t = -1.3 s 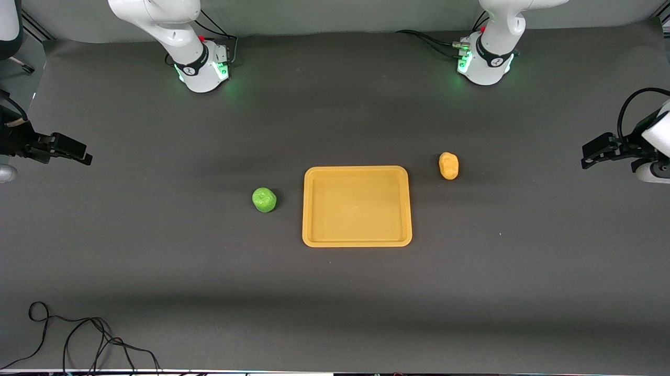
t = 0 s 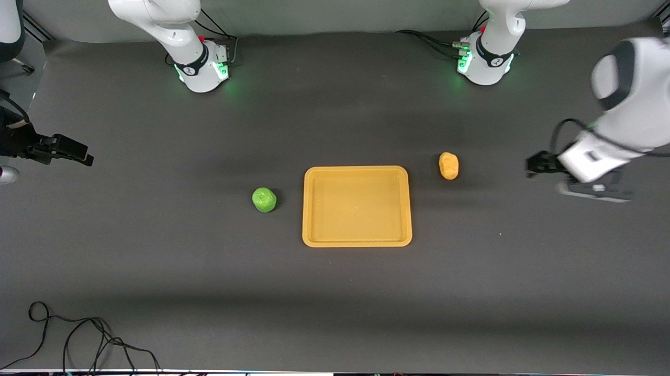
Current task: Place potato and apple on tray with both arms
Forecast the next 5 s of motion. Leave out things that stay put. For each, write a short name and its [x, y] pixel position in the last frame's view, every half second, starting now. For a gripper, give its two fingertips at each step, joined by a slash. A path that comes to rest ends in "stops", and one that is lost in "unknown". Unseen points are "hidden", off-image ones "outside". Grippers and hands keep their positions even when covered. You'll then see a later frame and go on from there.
green apple: [264, 200] [264, 200] [264, 200] [264, 200] [264, 200] [264, 200] [264, 200] [262, 202] [258, 205] [266, 195] [276, 182]
yellow potato: [448, 165] [447, 164] [445, 163] [434, 183] hidden hidden [379, 206] stops
robot's left gripper: [529, 174]/[566, 179] [450, 177]/[480, 179] [433, 167]/[457, 166] [434, 179]/[452, 177] [392, 203]/[410, 203] [385, 200]/[406, 200] [389, 199]/[417, 200] [477, 198]/[512, 198] [536, 186]/[577, 189] [576, 166]/[622, 171] [573, 165]/[618, 171]
robot's right gripper: [53, 161]/[91, 162] [57, 161]/[95, 162] [125, 154]/[161, 154] [195, 136]/[230, 136] [204, 147]/[237, 146] [227, 179]/[256, 180] [252, 190]/[279, 191] [246, 205]/[272, 206] [250, 207]/[270, 208] [225, 193]/[249, 195] [260, 179]/[287, 181]

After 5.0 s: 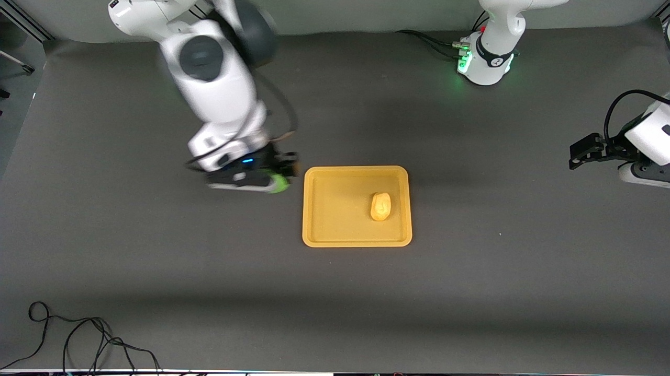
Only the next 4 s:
green apple: [276, 182] [319, 191] [349, 201] [340, 208] stops
robot's right gripper: [260, 179]/[287, 181] [339, 169]/[364, 173] [337, 204]/[358, 208] [331, 209]/[350, 213] [324, 209]/[352, 216] [293, 173]/[328, 182] [206, 169]/[246, 173] [82, 165]/[122, 165] [50, 161]/[88, 162]

